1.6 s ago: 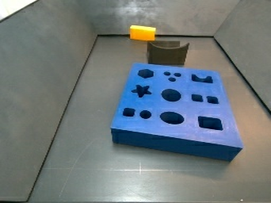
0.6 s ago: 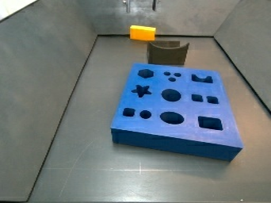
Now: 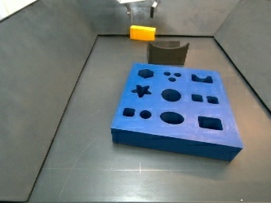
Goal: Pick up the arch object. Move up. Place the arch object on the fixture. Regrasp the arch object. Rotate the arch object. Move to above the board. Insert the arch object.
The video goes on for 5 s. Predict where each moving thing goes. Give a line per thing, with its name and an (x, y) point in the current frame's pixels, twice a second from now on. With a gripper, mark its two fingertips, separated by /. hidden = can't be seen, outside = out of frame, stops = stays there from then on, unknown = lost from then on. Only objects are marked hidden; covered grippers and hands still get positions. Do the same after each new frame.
yellow arch block: (143, 33) (143, 33) (143, 33) (142, 34) (141, 35) (140, 36) (139, 35) (140, 29) (140, 22) (141, 14) (141, 6)
gripper: (152, 18)/(133, 22) (149, 25)/(133, 30) (145, 31)/(134, 38) (143, 39)/(132, 45) (141, 41)/(134, 45) (140, 42)/(135, 45) (141, 41)/(136, 44) (141, 34)/(136, 37) (142, 27)/(137, 30) (143, 20)/(137, 22) (143, 13)/(137, 15)

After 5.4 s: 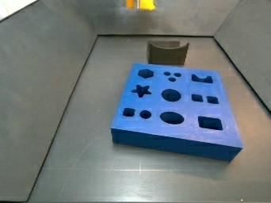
yellow arch block: (141, 1) hidden hidden hidden hidden (165, 0) (169, 0) (171, 1) (169, 15) (169, 28) (168, 38)
gripper: (143, 7)/(137, 9) outside/(137, 0) outside outside outside outside/(157, 1) (175, 5)/(162, 6) (179, 5)/(166, 6) (176, 23)/(163, 22) (174, 40)/(163, 39) (179, 50)/(158, 50)

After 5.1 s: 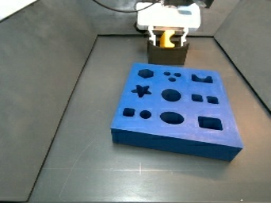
gripper: (181, 50)/(157, 50) (185, 38)/(159, 37) (188, 23)/(160, 22) (193, 8)/(162, 5) (194, 2)/outside (193, 2)/outside outside outside outside (186, 4)/(157, 3) (181, 23)/(155, 22)

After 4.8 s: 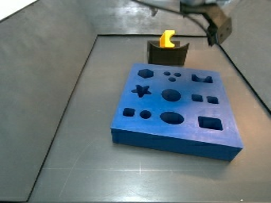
yellow arch block: (167, 40) (167, 40) (167, 40) (164, 36) (156, 25) (147, 13) (135, 1) hidden hidden hidden (112, 2)
gripper: (182, 17)/(155, 15) (180, 31)/(154, 31) (179, 41)/(154, 42) (172, 41)/(161, 41) (163, 27)/(152, 27) (152, 9)/(139, 9) outside outside outside outside outside

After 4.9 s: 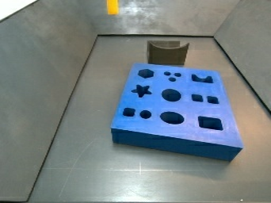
yellow arch block: (112, 2) (111, 2) (111, 10) (112, 20) (113, 33) (113, 41) (114, 45) stops
gripper: outside outside outside (117, 14)/(105, 14) (118, 27)/(106, 27) (119, 39)/(107, 39) (126, 34)/(100, 33) (125, 21)/(98, 19) (124, 24)/(100, 18) (121, 25)/(102, 17) (117, 26)/(106, 16)

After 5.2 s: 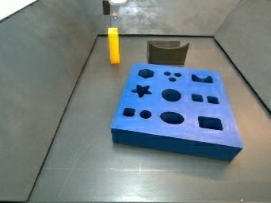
yellow arch block: (114, 45) (114, 45) (114, 45) (114, 45) (114, 44) (114, 35) (114, 21) (113, 8) (113, 1) hidden hidden
gripper: (115, 27)/(108, 16) (111, 27)/(112, 16) (111, 33)/(112, 21) (112, 45)/(113, 33) (113, 48)/(113, 42) (113, 37)/(113, 32) (113, 23)/(113, 18) (112, 6)/(112, 2) outside outside outside

